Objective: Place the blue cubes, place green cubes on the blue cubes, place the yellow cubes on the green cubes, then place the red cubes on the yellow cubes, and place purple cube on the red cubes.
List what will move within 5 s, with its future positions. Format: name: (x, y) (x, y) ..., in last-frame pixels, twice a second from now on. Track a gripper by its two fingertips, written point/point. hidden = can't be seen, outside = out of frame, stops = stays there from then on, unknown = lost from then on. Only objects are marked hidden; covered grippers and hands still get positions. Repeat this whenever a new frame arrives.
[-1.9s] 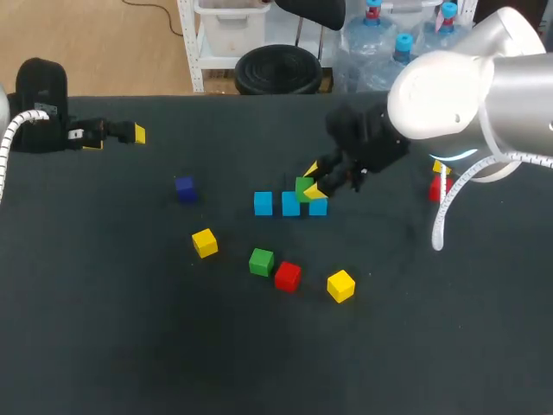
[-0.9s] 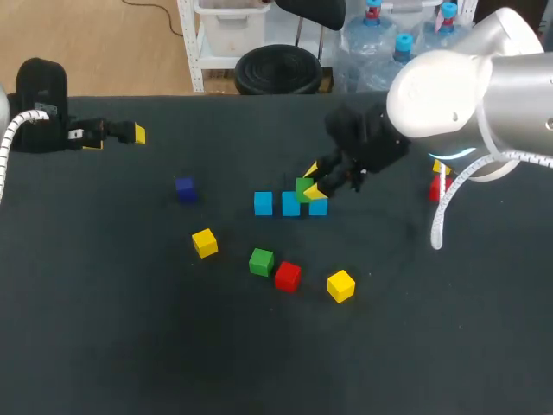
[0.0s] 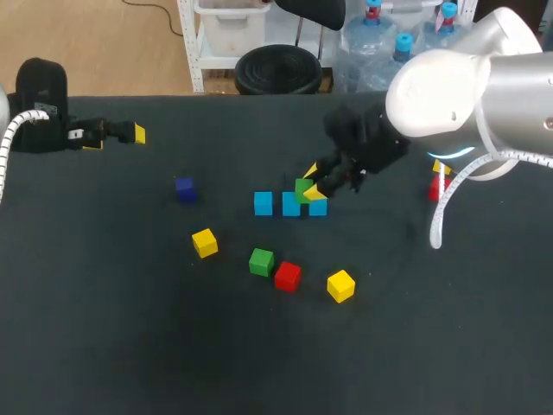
robot's left gripper: (100, 143)/(140, 138) (100, 143)/(140, 138) (100, 143)/(140, 138) (100, 143)/(140, 138) (100, 143)/(140, 138) (100, 143)/(140, 138) (100, 143)/(140, 138) (100, 143)/(140, 138) (104, 136)/(138, 146) (134, 149)/(150, 176) (138, 143)/(146, 175)
robot's right gripper: (308, 195)/(308, 183) (309, 196)/(309, 181) (310, 206)/(309, 172) (318, 183)/(320, 148) (355, 191)/(351, 151) (420, 194)/(405, 160) (455, 187)/(432, 153) stops

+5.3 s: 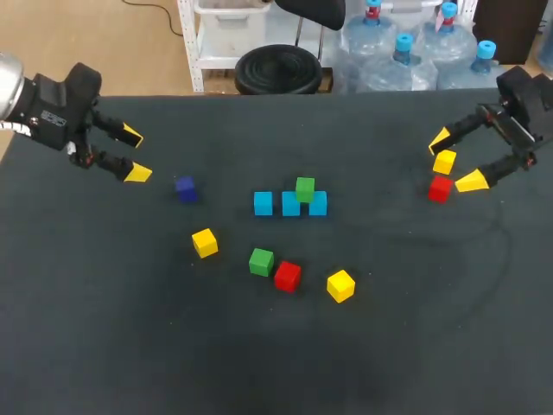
green cube: (261, 262) (261, 262) (261, 262) (261, 262) (261, 262) (261, 262) (261, 262) (261, 262) (264, 256) (261, 233) (258, 204)
robot's left gripper: (139, 143)/(146, 174) (162, 153)/(162, 192) (200, 179)/(188, 222) (227, 200)/(209, 244) (243, 219)/(224, 263) (255, 235)/(237, 279) (260, 234)/(243, 277) (264, 239)/(253, 271) (262, 248)/(257, 262) (258, 227)/(255, 242) (252, 194)/(251, 208)

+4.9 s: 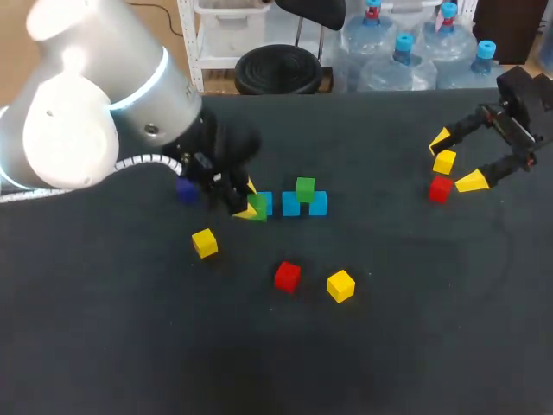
green cube: (257, 207) (264, 188) (275, 184) (275, 187) stops
robot's left gripper: (252, 199)/(251, 213) (259, 180)/(259, 193) (269, 177)/(270, 189) (272, 180)/(272, 192) (270, 183)/(271, 195) (271, 183)/(272, 195) (272, 184)/(272, 196) (272, 184)/(273, 196) (272, 183)/(272, 195) (271, 177)/(272, 202) (267, 158)/(269, 194)

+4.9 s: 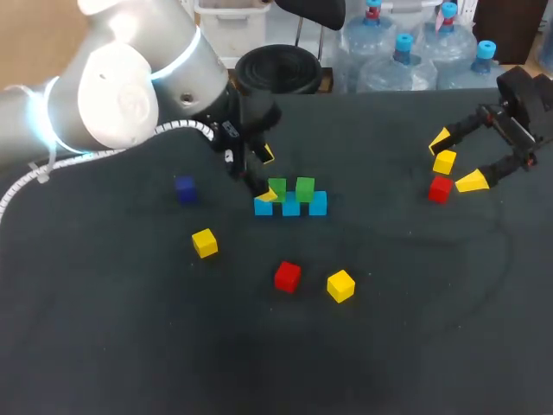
robot's left gripper: (269, 161)/(271, 197) (251, 152)/(255, 189) (221, 160)/(228, 199) (193, 168)/(202, 208) stops
robot's right gripper: (455, 186)/(432, 152) (455, 186)/(432, 152) (455, 186)/(432, 152) (455, 186)/(432, 152) (449, 199)/(421, 163) (426, 242)/(399, 201) (400, 284)/(374, 239) (390, 301)/(360, 256) (374, 299)/(341, 259) (367, 297)/(333, 259) (358, 295)/(338, 268)

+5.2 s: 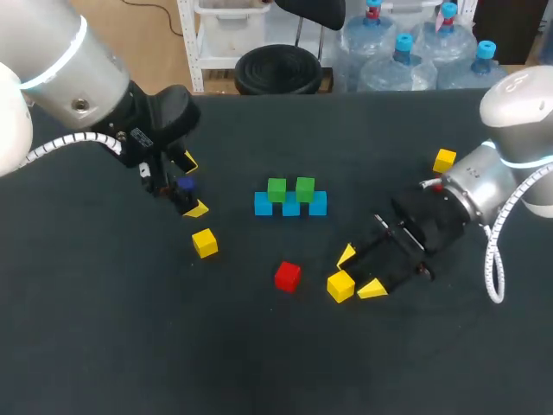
yellow cube: (340, 286) (340, 286) (341, 286) (343, 257) (327, 210) (312, 178) (298, 171) (292, 170) (291, 173) stops
robot's right gripper: (357, 293)/(340, 270) (352, 293)/(336, 272) (348, 287)/(339, 273) (350, 258)/(343, 244) (337, 204)/(333, 189) (311, 173)/(309, 159) (297, 166)/(296, 153) (294, 171)/(295, 159) (293, 175)/(294, 163) stops

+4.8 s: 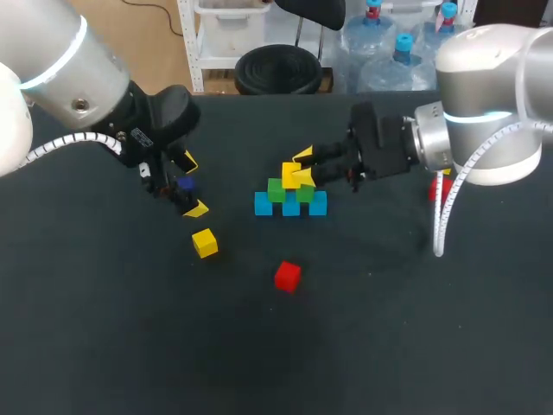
robot's right gripper: (295, 176)/(296, 164) (293, 176)/(294, 164) (293, 176)/(294, 164) (293, 175)/(294, 163) (293, 175)/(294, 163) (293, 176)/(294, 164) (293, 176)/(294, 164) (293, 177)/(294, 164) (293, 185)/(296, 151) (320, 173)/(323, 136) (376, 171)/(384, 136)

